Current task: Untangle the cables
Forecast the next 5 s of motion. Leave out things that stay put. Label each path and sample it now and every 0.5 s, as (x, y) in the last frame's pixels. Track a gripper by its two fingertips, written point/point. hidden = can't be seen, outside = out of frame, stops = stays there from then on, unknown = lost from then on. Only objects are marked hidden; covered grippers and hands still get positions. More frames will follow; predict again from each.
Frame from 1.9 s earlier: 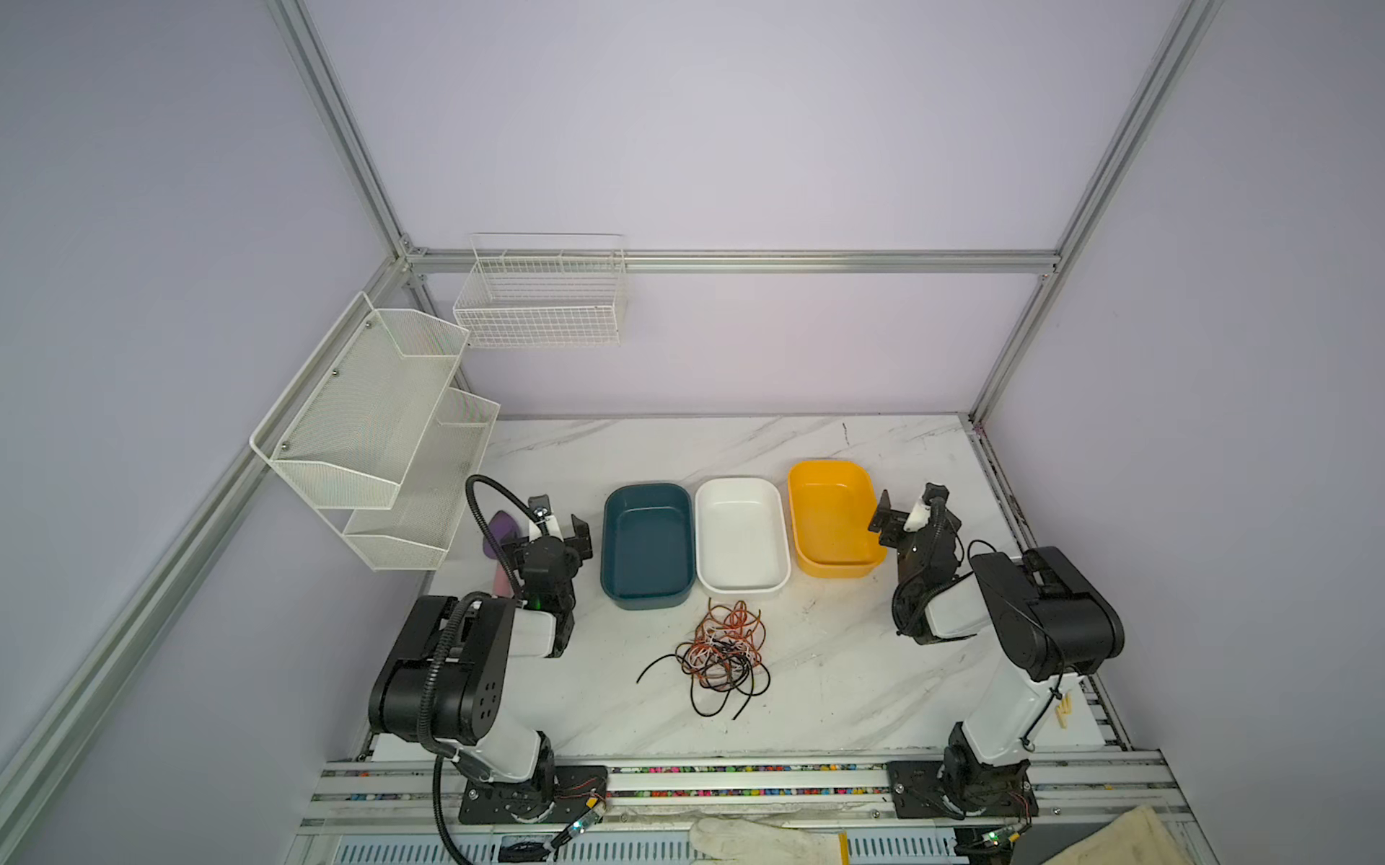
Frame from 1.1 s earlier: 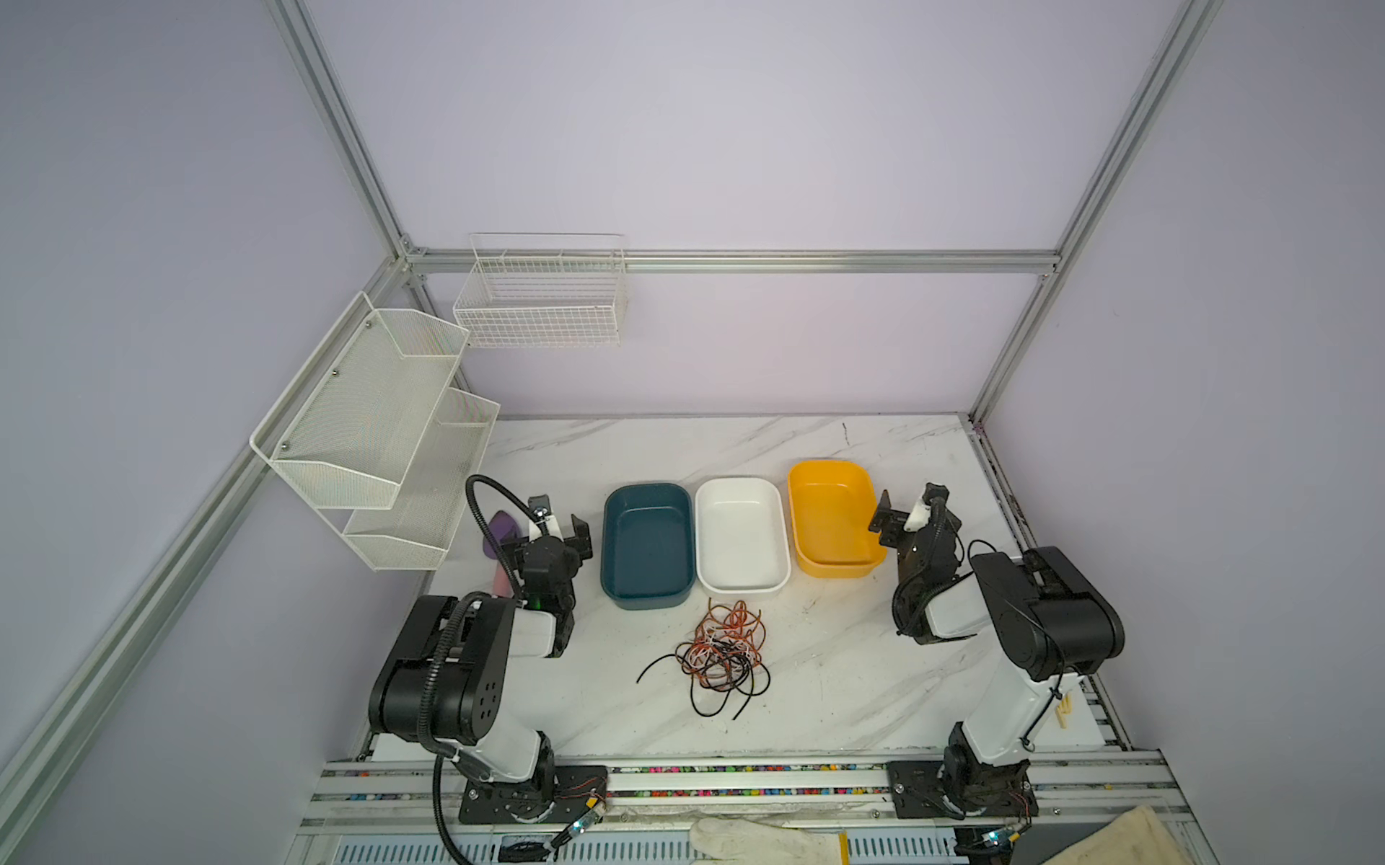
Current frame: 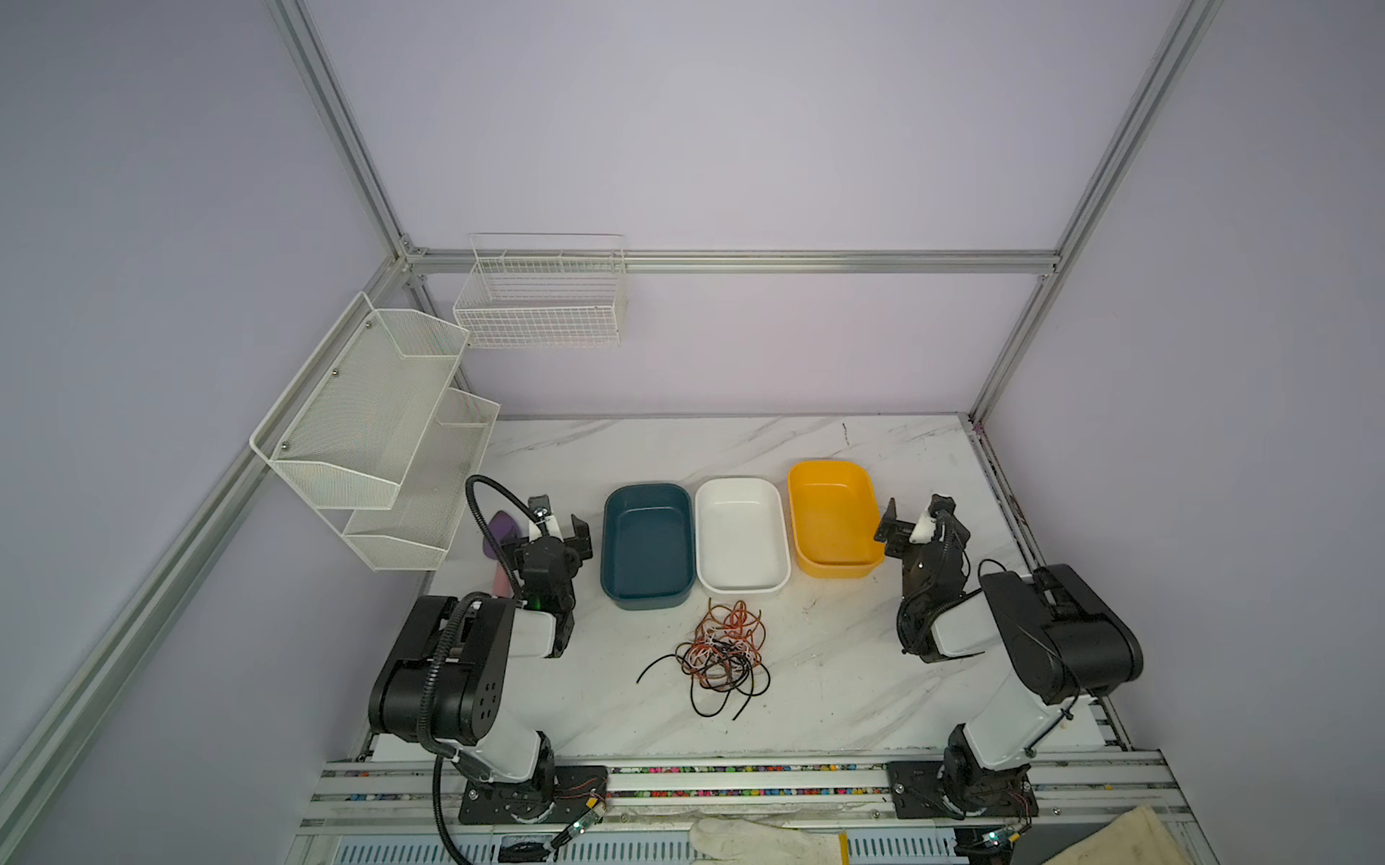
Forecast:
robot's left gripper: (516, 527)/(571, 517) (516, 527)/(571, 517) (514, 534)/(570, 524) (498, 509)/(560, 490) (547, 538)/(601, 527) (578, 595)/(630, 580) (593, 607)/(648, 601) (597, 613)/(651, 608) (598, 614)/(652, 609) (607, 619)/(662, 618) (643, 617)/(692, 615)
robot's right gripper: (890, 501)/(943, 510) (881, 452)/(939, 447) (882, 454)/(916, 451) (825, 500)/(862, 497) (763, 582)/(793, 571) (709, 662)/(734, 646) (707, 647)/(726, 637) (707, 652)/(725, 641) (711, 650)/(716, 647) (711, 641)/(712, 640) (714, 618)/(715, 617)

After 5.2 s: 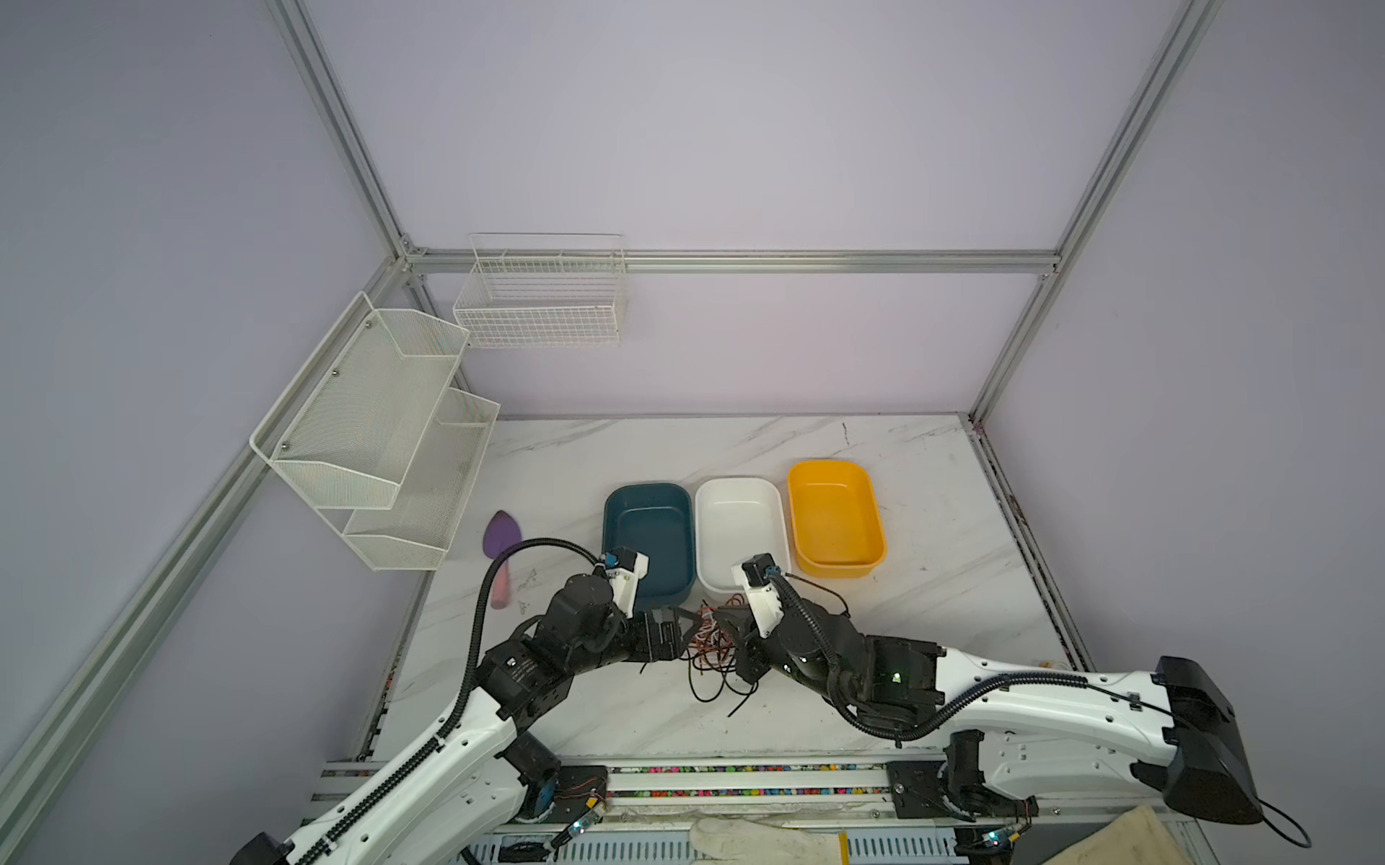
black cable: (723, 668) (721, 673) (720, 677) (725, 679) (728, 683) (729, 686) (727, 688) (728, 687) (733, 682) (747, 661) (762, 653)
black cable: (706, 657) (701, 660) (701, 664) (703, 666) (706, 673) (707, 677) (706, 679) (707, 679) (712, 678) (727, 674) (745, 666)
robot's left gripper: (656, 622)/(700, 620) (688, 630)/(713, 633) (702, 629)/(710, 631) (702, 630)/(708, 631) (699, 631)/(712, 634) (689, 643)/(708, 649) (704, 637)/(711, 640) (706, 642)/(717, 646) (711, 645)/(713, 646) (726, 607)/(728, 607) (739, 566)/(741, 566)
robot's right gripper: (716, 614)/(718, 613) (716, 616)/(718, 615) (720, 622)/(721, 621) (730, 622)/(732, 621) (725, 636)/(727, 635) (724, 637)/(725, 636) (720, 643)/(721, 642) (721, 639)/(723, 638) (726, 636)/(727, 635) (749, 616)/(767, 606) (753, 637)/(769, 626)

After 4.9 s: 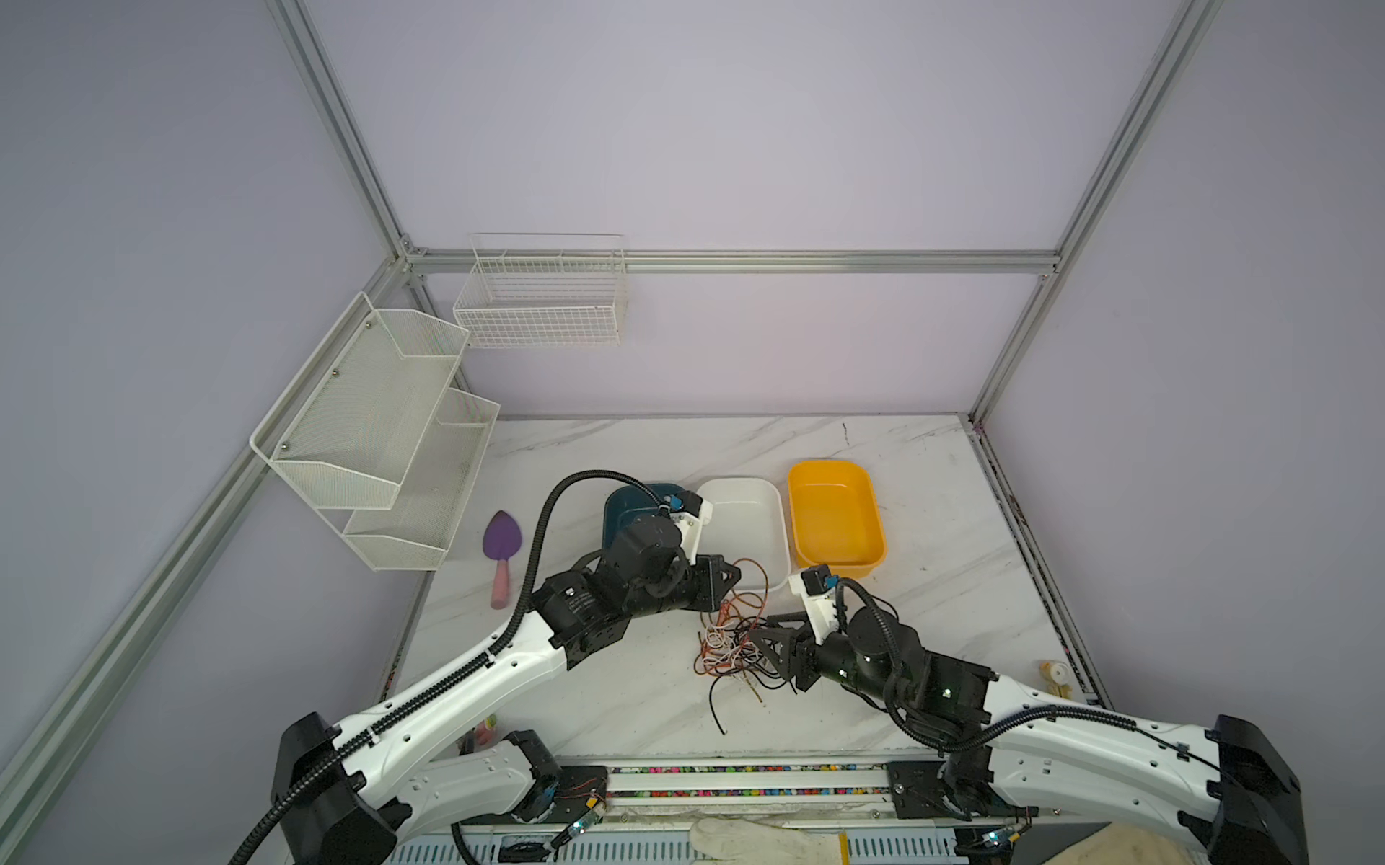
red cable: (736, 618) (744, 585) (757, 550) (774, 497) (774, 443) (756, 444) (803, 450) (852, 454) (865, 482) (853, 507) (842, 514)
black cable: (742, 668) (751, 653) (753, 633) stops
robot's left gripper: (737, 573)/(738, 573) (742, 546)/(744, 546) (752, 518)/(754, 518) (757, 459)/(759, 459) (759, 407)/(761, 408) (742, 403)/(745, 403) (790, 407)/(792, 408) (848, 412)/(850, 413) (869, 444)/(871, 445) (860, 485)/(862, 486) (838, 488)/(839, 489)
robot's right gripper: (751, 634)/(768, 621) (761, 635)/(777, 626) (767, 636)/(782, 632) (768, 639)/(789, 636) (768, 639)/(790, 635) (780, 602)/(817, 595) (855, 558)/(904, 563) (912, 561)/(957, 579) (919, 561)/(964, 579) stops

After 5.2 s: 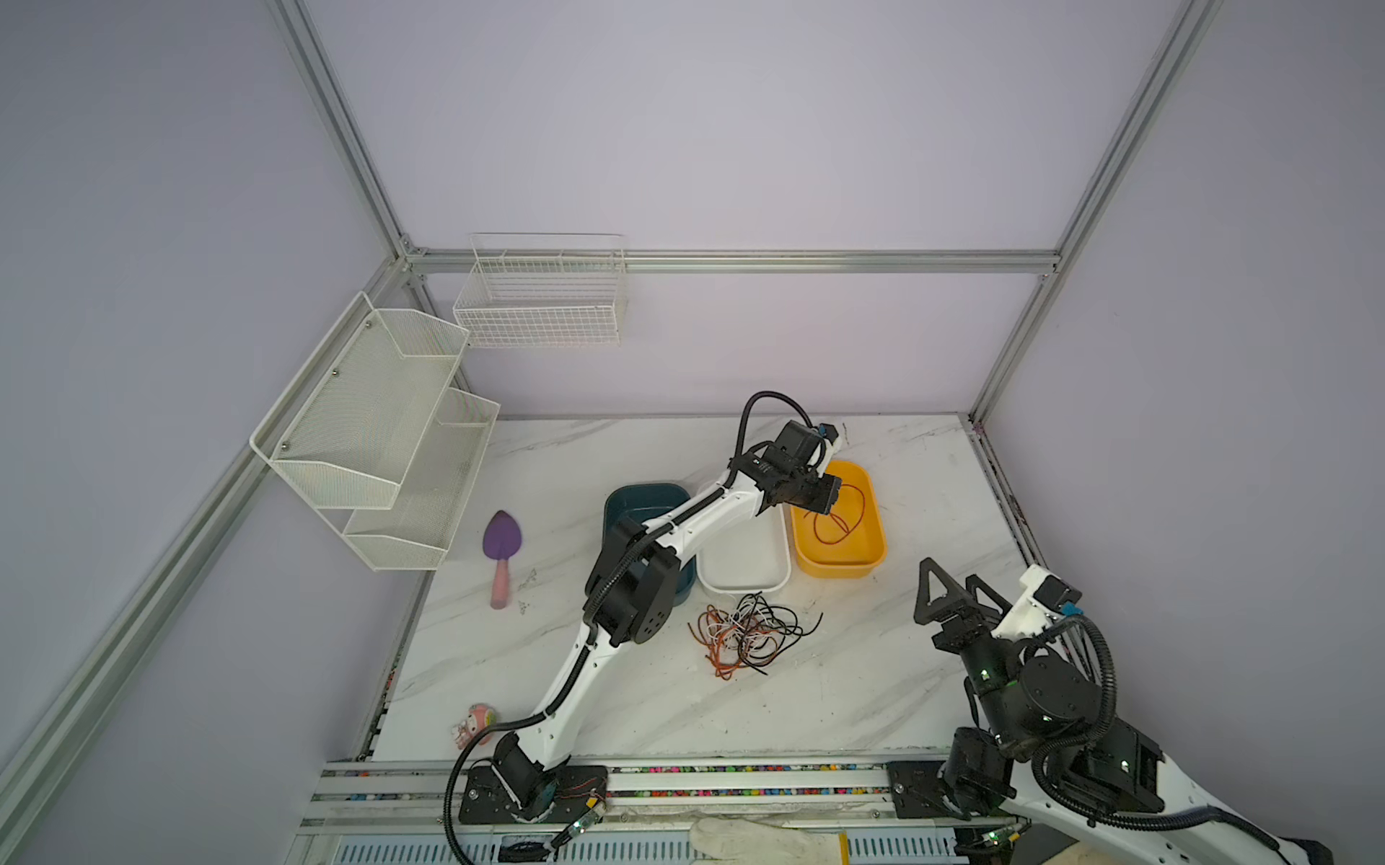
black cable: (775, 634) (775, 634) (775, 634) (775, 634) (773, 634) (770, 634) (767, 634) (765, 634) (761, 637) (759, 627) (768, 595)
robot's left gripper: (837, 494)/(838, 494) (827, 505)/(842, 509) (822, 471)/(858, 482) (753, 423)/(804, 447) (657, 493)/(715, 523) (638, 505)/(694, 537) (636, 504)/(693, 536) (636, 504)/(693, 536) (638, 507)/(695, 540) stops
robot's right gripper: (922, 561)/(966, 577) (921, 561)/(965, 576) (921, 560)/(964, 576) (842, 567)/(897, 568) (766, 613)/(810, 602) (737, 621)/(769, 612) (733, 624)/(755, 618) (736, 624)/(751, 621) (742, 621)/(748, 620) (755, 609)/(756, 609) (771, 577)/(772, 576)

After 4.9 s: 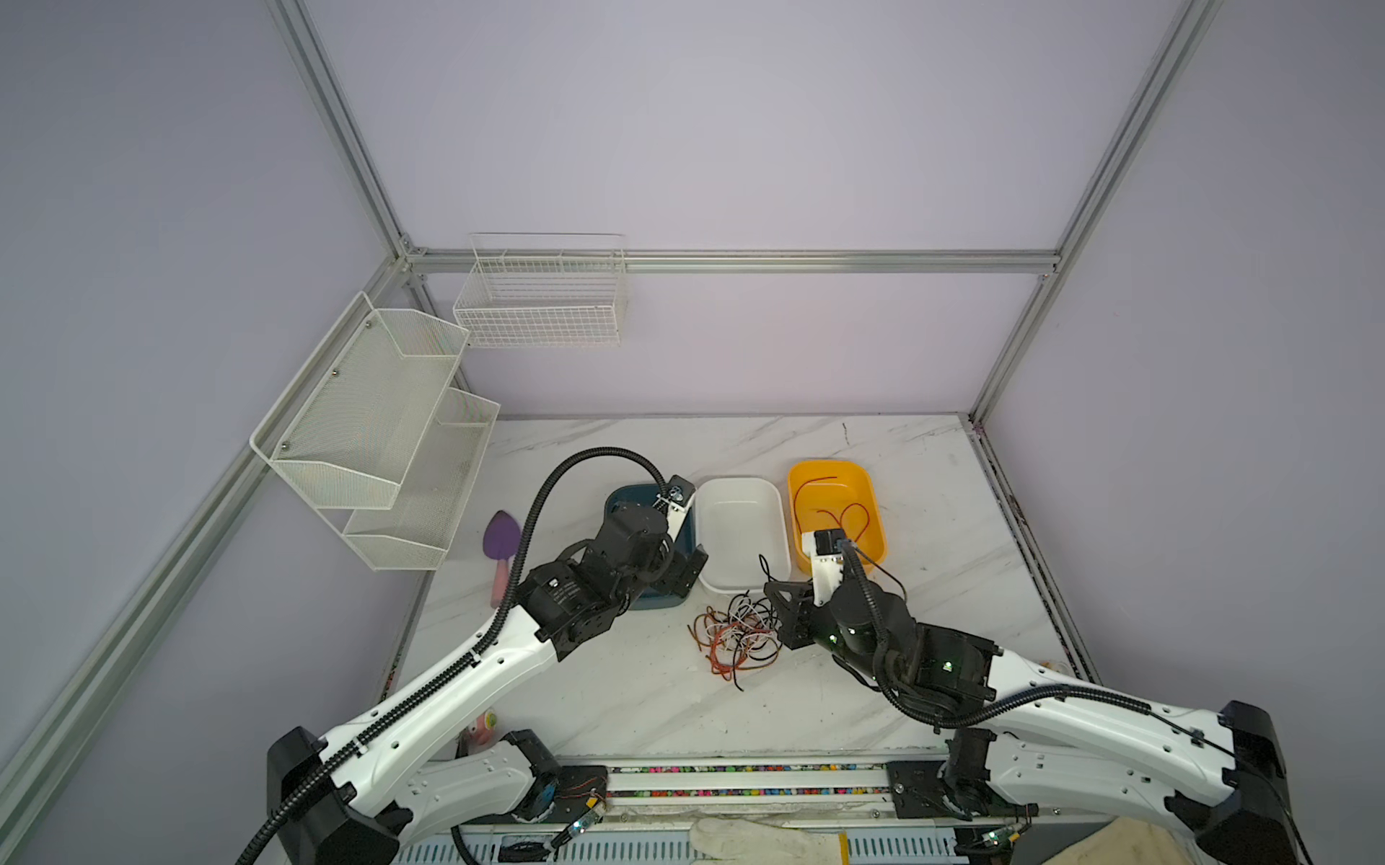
black cable: (762, 608) (787, 557) (801, 510) (799, 486) (776, 495) (754, 506) (748, 522) (744, 537) stops
robot's left gripper: (644, 513)/(699, 548) (647, 514)/(701, 550) (650, 517)/(703, 554) (654, 523)/(705, 561) (617, 496)/(680, 526) (570, 489)/(643, 508) (569, 487)/(643, 506) (572, 487)/(645, 506) stops
robot's right gripper: (766, 588)/(768, 587) (786, 536)/(788, 536) (806, 484)/(808, 484) (815, 463)/(816, 462) (766, 480)/(768, 479) (738, 481)/(740, 480) (724, 493)/(726, 492) (716, 526)/(718, 525) (722, 538)/(723, 538) (717, 546)/(719, 546) (710, 533)/(722, 531)

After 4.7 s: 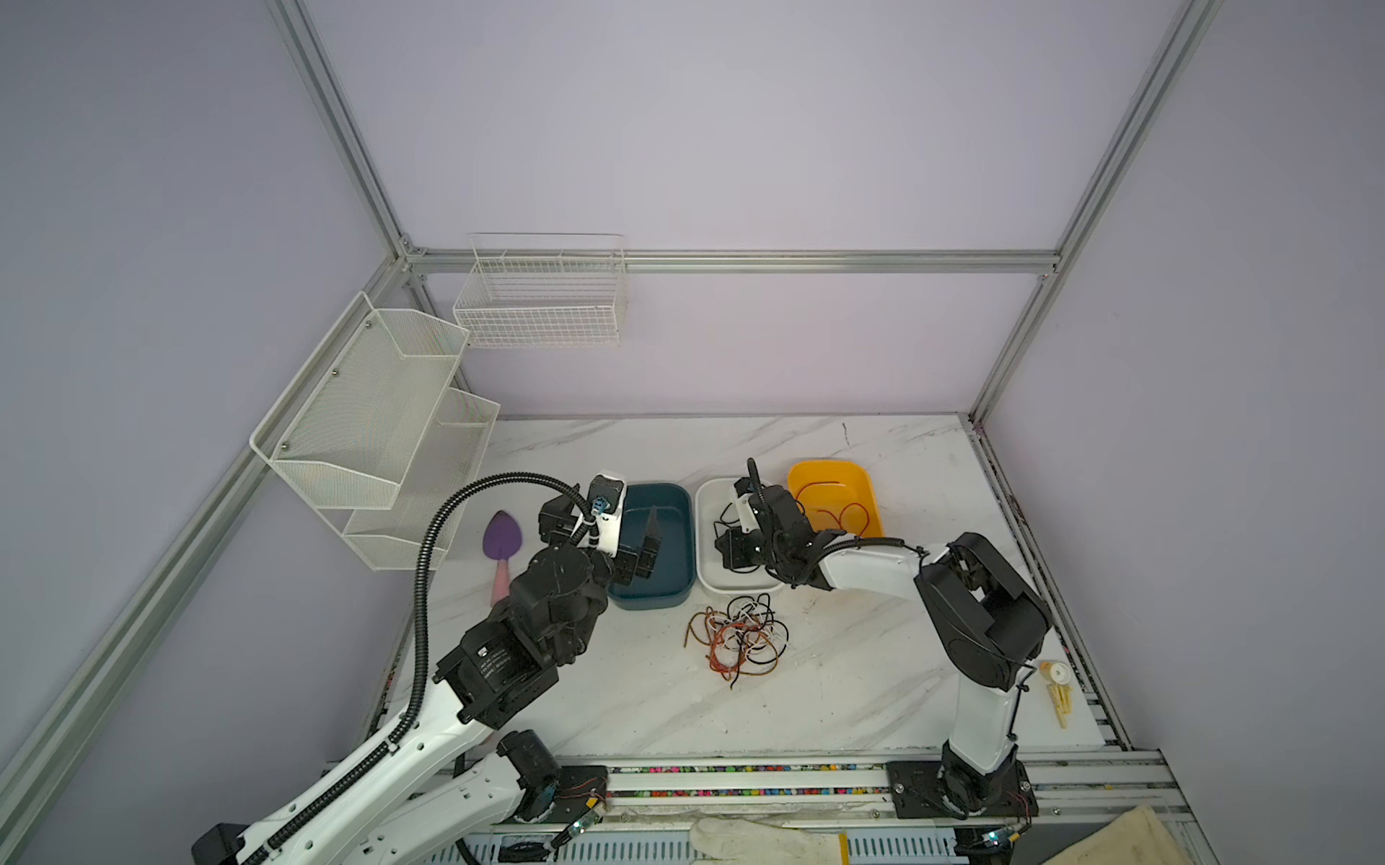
black cable: (749, 634) (749, 634) (749, 634) (749, 634) (749, 634) (752, 625) (755, 616) (757, 608) (757, 583) (761, 572) (767, 569)
robot's left gripper: (581, 487)/(652, 509) (585, 487)/(655, 510) (587, 489)/(656, 512) (591, 490)/(660, 514) (594, 491)/(661, 516) (597, 492)/(664, 518) (634, 516)/(693, 548) (679, 576)/(725, 615) (685, 581)/(727, 625) stops
robot's right gripper: (716, 544)/(717, 543) (711, 523)/(727, 520) (751, 545)/(772, 540) (770, 594)/(790, 591) (754, 611)/(770, 609) (761, 606)/(767, 605) (767, 596)/(768, 595) (769, 567)/(771, 566) (770, 534)/(771, 533) (779, 521)/(780, 520) (806, 509)/(806, 508)

